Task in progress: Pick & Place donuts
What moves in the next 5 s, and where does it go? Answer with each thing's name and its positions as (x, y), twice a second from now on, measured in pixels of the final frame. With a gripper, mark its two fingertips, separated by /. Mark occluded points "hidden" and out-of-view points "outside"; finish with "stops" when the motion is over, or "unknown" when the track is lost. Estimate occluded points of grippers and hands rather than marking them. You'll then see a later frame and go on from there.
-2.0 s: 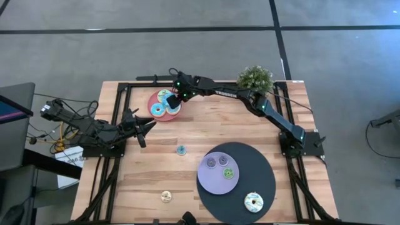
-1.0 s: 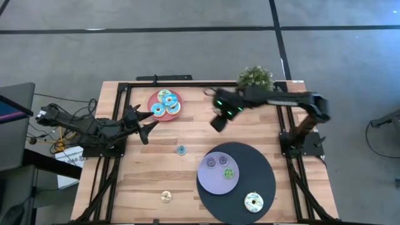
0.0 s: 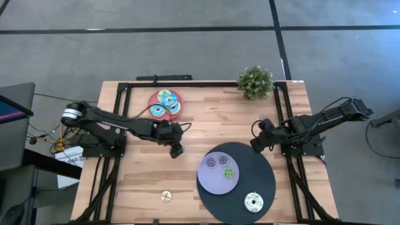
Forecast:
robot's left gripper: (177, 136)/(182, 146) (180, 142)/(187, 150) (177, 144)/(184, 152) (178, 146)/(184, 154) (179, 148)/(185, 155) (179, 148)/(185, 155) (191, 151)/(197, 157) (202, 168)/(207, 176) (201, 167)/(206, 176) (201, 168)/(206, 177) (207, 173)/(212, 179)

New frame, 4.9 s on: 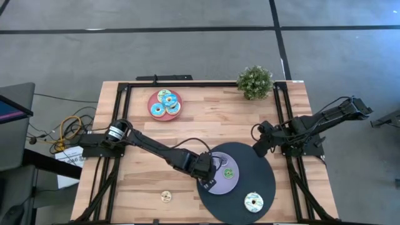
robot's left gripper: (204, 171)/(209, 178) (220, 178)/(224, 183) (216, 179)/(221, 184) (217, 183)/(222, 188) (217, 181)/(223, 187) (218, 182)/(224, 188) (220, 180)/(227, 187) (217, 175)/(225, 182) (201, 167)/(204, 174) (187, 190)/(187, 190) (170, 180)/(170, 180)
robot's right gripper: (256, 145)/(259, 142) (256, 145)/(259, 142) (256, 145)/(259, 142) (256, 145)/(259, 142) (256, 145)/(259, 142) (256, 145)/(259, 142) (256, 145)/(259, 142) (256, 145)/(259, 142) (248, 149)/(251, 146) (242, 165)/(245, 162) (263, 195)/(272, 190)

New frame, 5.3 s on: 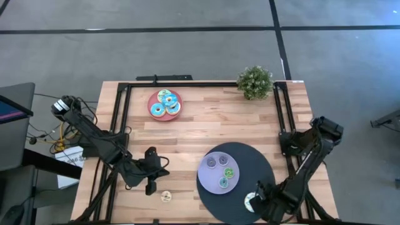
large white donut: (254, 202) (254, 202) (254, 201) (254, 200) (247, 194) (214, 173) (175, 148) (174, 144) stops
robot's left gripper: (170, 174)/(170, 174) (169, 176)/(169, 176) (169, 177)/(169, 177) (169, 177)/(169, 177) (167, 178)/(167, 178) (154, 166)/(154, 166) (150, 166)/(150, 166) (150, 164)/(150, 164) (159, 156)/(160, 158) (172, 145)/(177, 154) (167, 136)/(175, 142)
robot's right gripper: (259, 201)/(271, 195) (254, 203)/(264, 196) (256, 201)/(263, 195) (256, 200)/(262, 195) (256, 199)/(260, 196) (208, 164)/(211, 162) (178, 147)/(182, 145) (175, 143)/(181, 139) (198, 152)/(202, 143) (230, 155)/(231, 149) (247, 152)/(248, 149)

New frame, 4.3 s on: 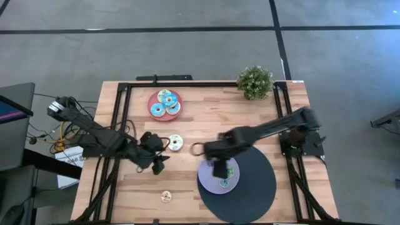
robot's left gripper: (167, 150)/(170, 157) (172, 139)/(180, 146) (163, 131)/(172, 137) (166, 137)/(174, 143) (169, 135)/(177, 142) (171, 137)/(178, 142) (171, 132)/(176, 135) (171, 132)/(176, 136) (172, 135)/(179, 141) stops
robot's right gripper: (215, 163)/(216, 155) (246, 154)/(246, 150) (247, 153)/(247, 150) (246, 154)/(247, 150) (246, 152)/(247, 149) (246, 153)/(247, 149) (246, 153)/(247, 149) (245, 150)/(246, 147) (244, 150)/(245, 147) (243, 147)/(244, 144) (243, 146)/(244, 143)

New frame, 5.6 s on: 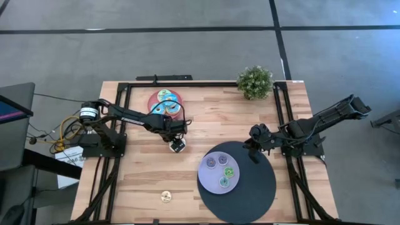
large white donut: (177, 144) (177, 144) (177, 144) (172, 128) (168, 112) (160, 109) (155, 106) stops
robot's left gripper: (172, 138)/(178, 145) (173, 139)/(177, 144) (174, 140)/(178, 144) (175, 133)/(179, 137) (164, 106)/(167, 111) (152, 99)/(155, 103) (149, 101)/(153, 104) (151, 102)/(155, 105) (149, 101)/(155, 106) (147, 97)/(153, 102) (148, 111)/(154, 114)
robot's right gripper: (243, 146)/(244, 143) (243, 146)/(244, 143) (243, 146)/(244, 143) (243, 146)/(244, 143) (243, 146)/(244, 143) (243, 145)/(245, 142) (241, 138)/(243, 135) stops

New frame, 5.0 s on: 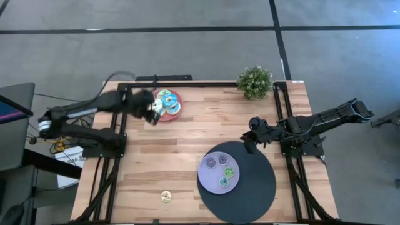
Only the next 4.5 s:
robot's left gripper: (148, 111)/(154, 114) (154, 151)/(154, 151) (158, 151)/(158, 151) (158, 151)/(158, 151) (159, 150)/(159, 150) (160, 150)/(160, 150) (160, 150)/(160, 150) (161, 150)/(161, 150) (169, 139)/(172, 148) (182, 146)/(185, 157)
robot's right gripper: (241, 138)/(243, 135) (242, 138)/(242, 135) (240, 137)/(240, 137) (251, 135)/(251, 135) (252, 135)/(252, 135) (252, 131)/(252, 131) (252, 135)/(252, 135) stops

